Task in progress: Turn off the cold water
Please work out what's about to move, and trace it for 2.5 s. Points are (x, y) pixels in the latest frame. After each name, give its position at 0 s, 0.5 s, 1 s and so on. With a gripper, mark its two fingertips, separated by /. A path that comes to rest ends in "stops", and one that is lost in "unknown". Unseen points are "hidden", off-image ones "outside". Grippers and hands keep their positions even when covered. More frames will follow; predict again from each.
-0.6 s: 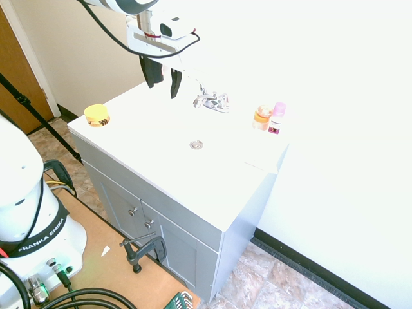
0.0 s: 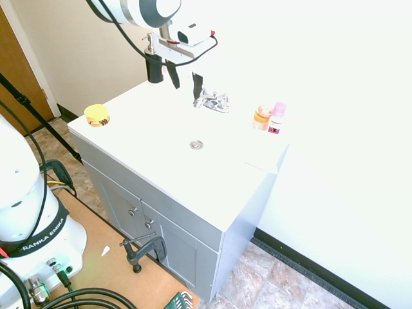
gripper: (200, 93)/(183, 82) (226, 92)/(211, 84) (233, 99)/(218, 92) (239, 101)/(223, 95) (250, 99)/(235, 93) (248, 96)/(233, 91)

